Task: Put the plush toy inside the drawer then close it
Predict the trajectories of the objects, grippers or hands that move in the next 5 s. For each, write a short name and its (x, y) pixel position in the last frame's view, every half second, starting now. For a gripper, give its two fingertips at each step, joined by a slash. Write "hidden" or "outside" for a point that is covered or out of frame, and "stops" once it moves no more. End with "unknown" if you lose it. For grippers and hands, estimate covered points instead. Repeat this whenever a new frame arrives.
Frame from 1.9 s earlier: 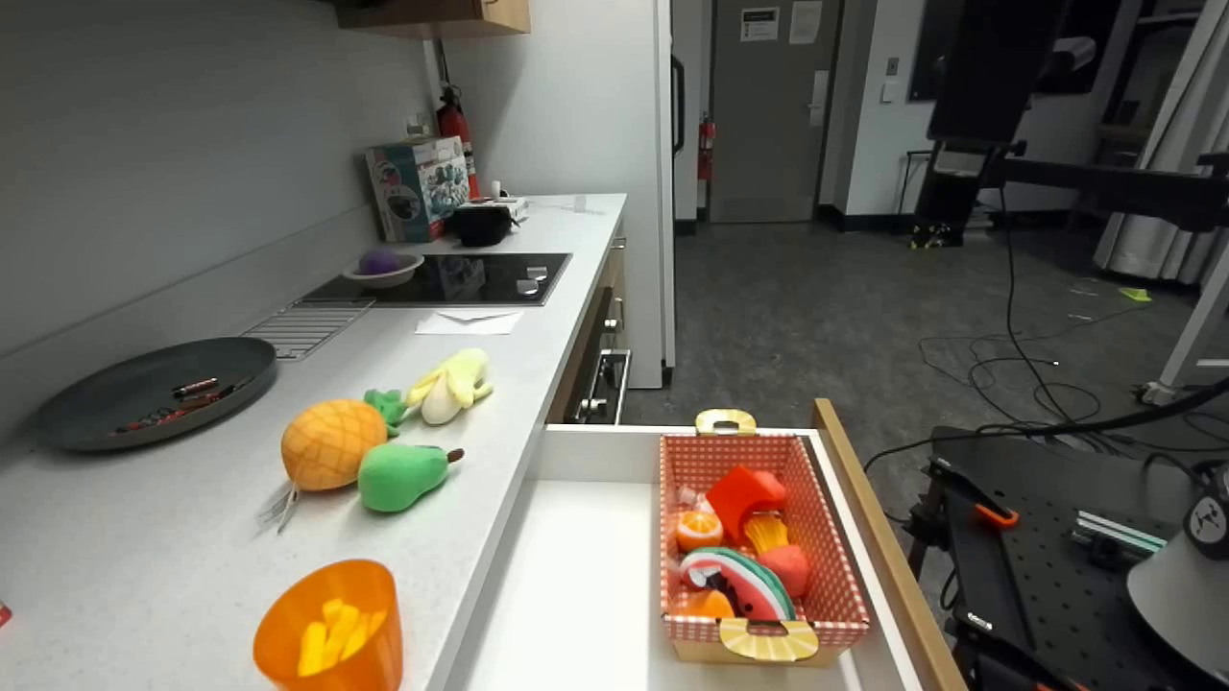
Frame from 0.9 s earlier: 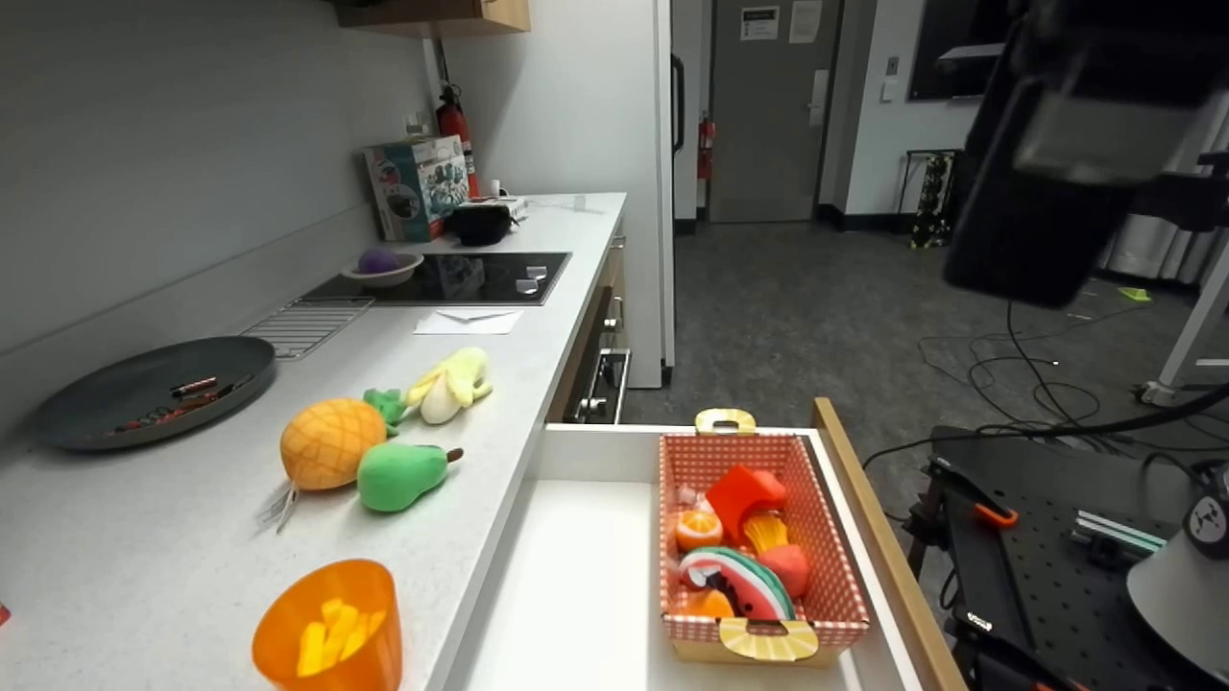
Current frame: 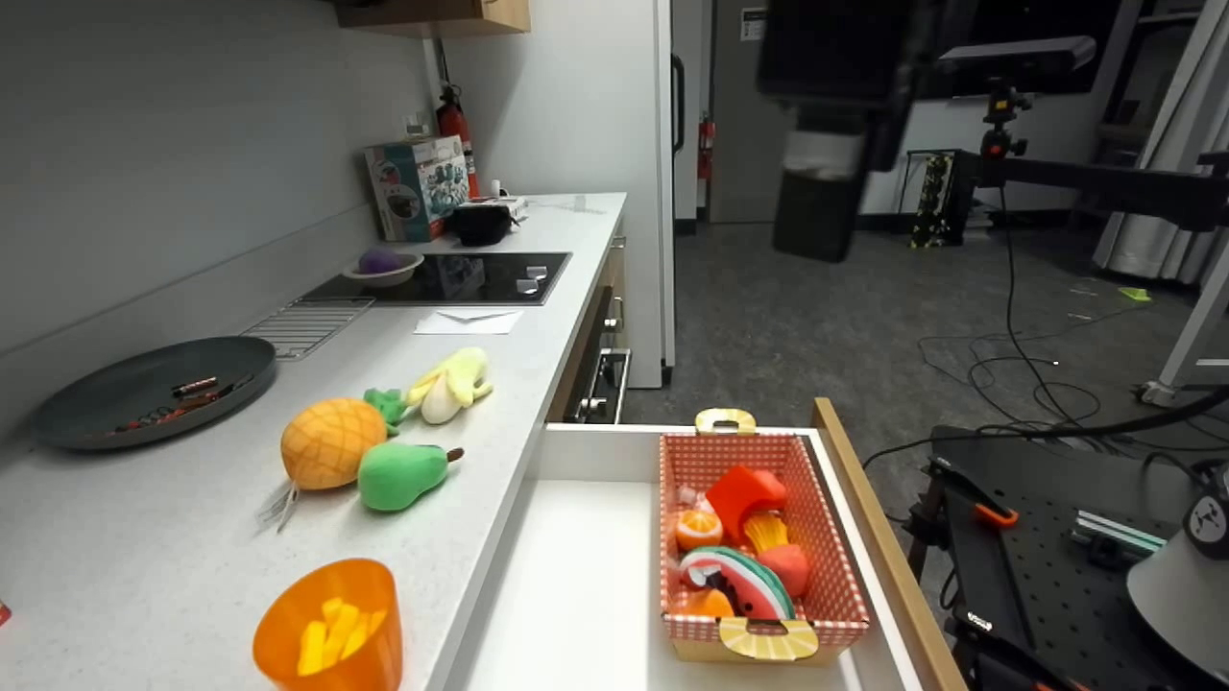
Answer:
pineapple plush toy: (340, 440) (340, 440) (340, 440) (340, 440) (340, 440) (340, 440) (342, 431) (346, 415) (333, 362) (390, 339) (521, 380)
gripper: (860, 161)/(806, 238) (643, 244)/(581, 293) (556, 307)/(483, 357) (533, 309)/(458, 356) (405, 351)/(321, 393) (340, 367)/(256, 412) (369, 393)/(297, 442) (369, 406)/(331, 432) (300, 339)/(282, 346) (376, 307)/(361, 313) (507, 370)/(495, 378)

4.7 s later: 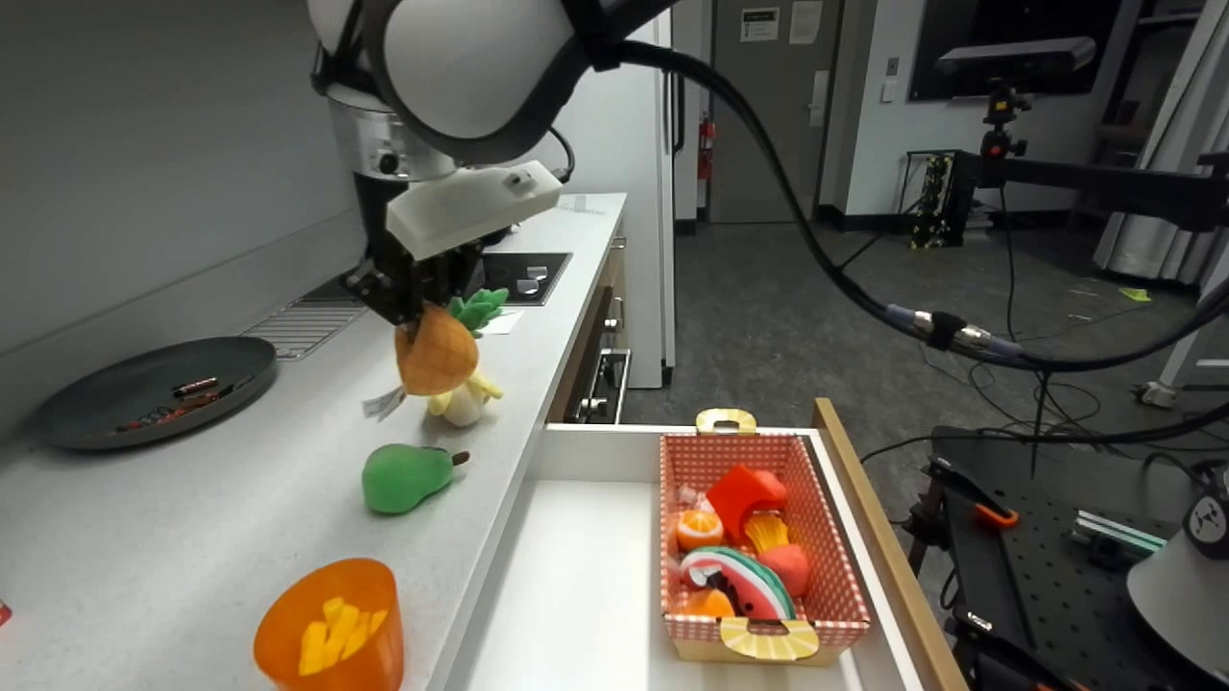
pineapple plush toy: (442, 347) (589, 408) (734, 459) (719, 490) (709, 513) (709, 513) (709, 513) (709, 513) (709, 513) (686, 511) (660, 510)
white drawer with wooden front: (699, 566) (699, 566) (699, 566) (699, 566) (699, 566) (699, 566) (699, 566) (699, 566) (699, 566) (678, 566) (654, 566)
red checkered basket of toy food: (751, 543) (751, 543) (751, 543) (751, 543) (751, 543) (751, 543) (751, 543) (751, 543) (751, 543) (726, 543) (697, 542)
gripper: (433, 332)/(420, 339) (579, 395)/(568, 403) (718, 444)/(709, 454) (741, 444)/(707, 479) (754, 417)/(710, 469) (772, 420)/(739, 476) (772, 419)/(740, 476) (792, 410)/(764, 468) (856, 408)/(840, 469) (898, 434)/(901, 496) (890, 458)/(896, 519)

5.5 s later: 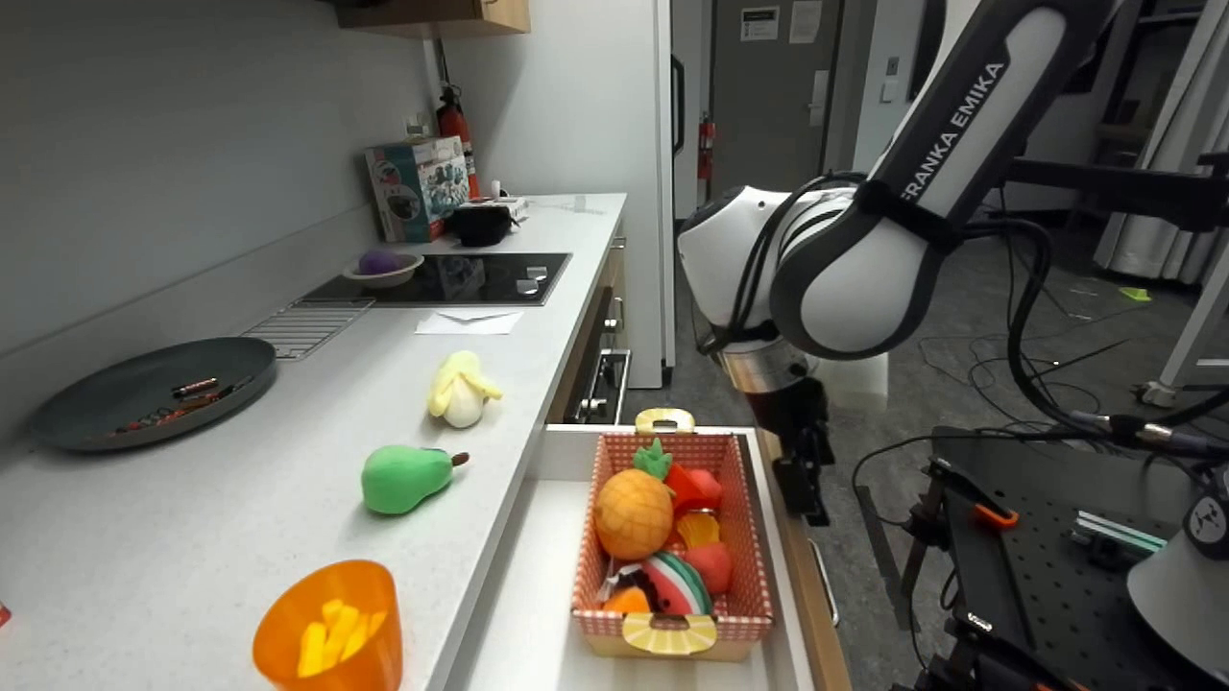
pineapple plush toy: (636, 509) (601, 508) (566, 507) (534, 507) (530, 507) (527, 507) (517, 509) hidden hidden hidden hidden
white drawer with wooden front: (632, 566) (604, 566) (576, 566) (549, 566) (546, 566) (543, 566) (524, 566) (502, 566) (483, 566) stops
red checkered basket of toy food: (670, 541) (630, 540) (590, 539) (553, 537) (550, 537) (546, 537) (523, 538) hidden hidden hidden hidden
gripper: (823, 462)/(817, 519) (727, 446)/(714, 500) (633, 441)/(619, 494) (653, 435)/(643, 489) (701, 458)/(700, 513) (686, 464)/(688, 518) (655, 466)/(656, 519) (604, 478)/(600, 531) (550, 482)/(539, 539) (592, 456)/(583, 513) (659, 416)/(656, 474)

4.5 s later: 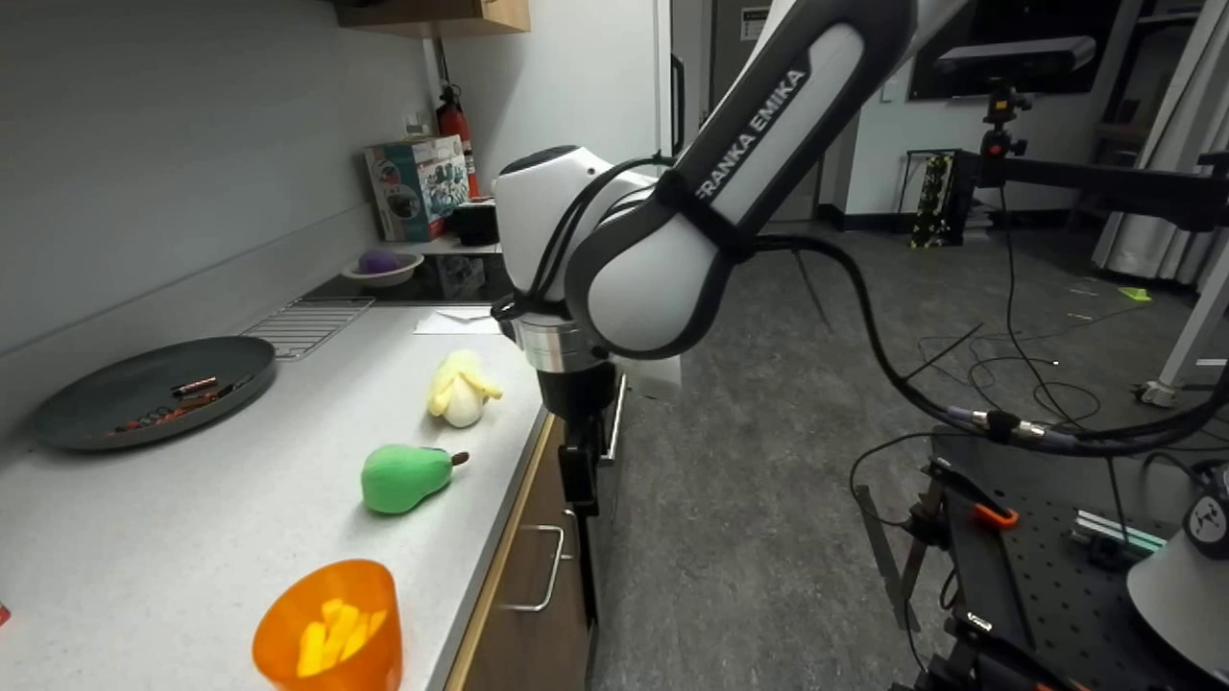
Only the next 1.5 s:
gripper: (597, 454)/(588, 510) (663, 413)/(660, 472) (708, 398)/(710, 457) (709, 398)/(711, 458)

